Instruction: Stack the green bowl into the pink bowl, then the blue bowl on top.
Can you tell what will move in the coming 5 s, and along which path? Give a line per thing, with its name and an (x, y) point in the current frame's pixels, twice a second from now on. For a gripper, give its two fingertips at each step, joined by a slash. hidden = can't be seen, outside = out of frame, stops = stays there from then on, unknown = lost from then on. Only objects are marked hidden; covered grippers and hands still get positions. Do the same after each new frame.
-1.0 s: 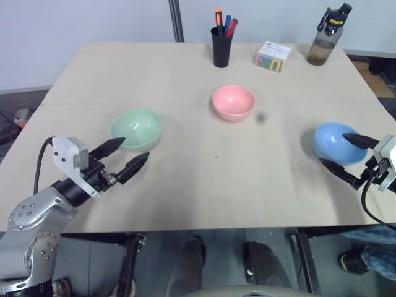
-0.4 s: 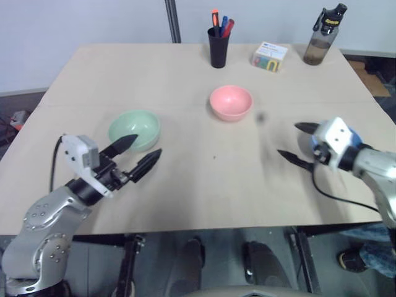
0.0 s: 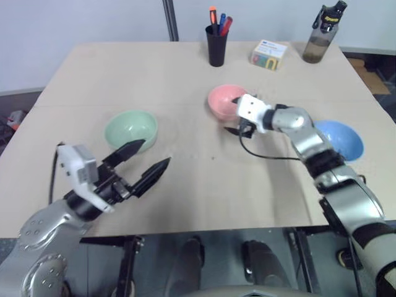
pink bowl: (229, 102) (228, 101) (225, 131) (224, 132) (223, 134) (223, 134) (226, 134) (225, 132) (230, 135) (223, 134) (223, 134)
green bowl: (131, 131) (131, 131) (131, 131) (130, 131) (129, 132) (141, 123) (217, 106) (225, 123) (231, 130) (225, 128) (225, 128)
blue bowl: (337, 141) (335, 140) (337, 141) (335, 140) (334, 140) (335, 140) (337, 141) (335, 140) (340, 139) (301, 109) (215, 127)
left gripper: (145, 140)/(171, 158) (136, 148)/(165, 166) (134, 145)/(163, 163) (136, 138)/(159, 155) (139, 131)/(155, 146) (150, 123)/(166, 137) (218, 114)/(229, 129) (206, 122)/(216, 145) (189, 127)/(204, 156) (183, 126)/(201, 153) (165, 135)/(189, 160)
right gripper: (231, 101)/(223, 127) (226, 113)/(220, 123) (228, 142)/(222, 152) (225, 130)/(218, 153) (223, 118)/(213, 155) (243, 120)/(230, 153) (298, 148)/(276, 175) (318, 133)/(294, 153) (319, 135)/(307, 145) (290, 121)/(280, 127) (207, 126)/(202, 145)

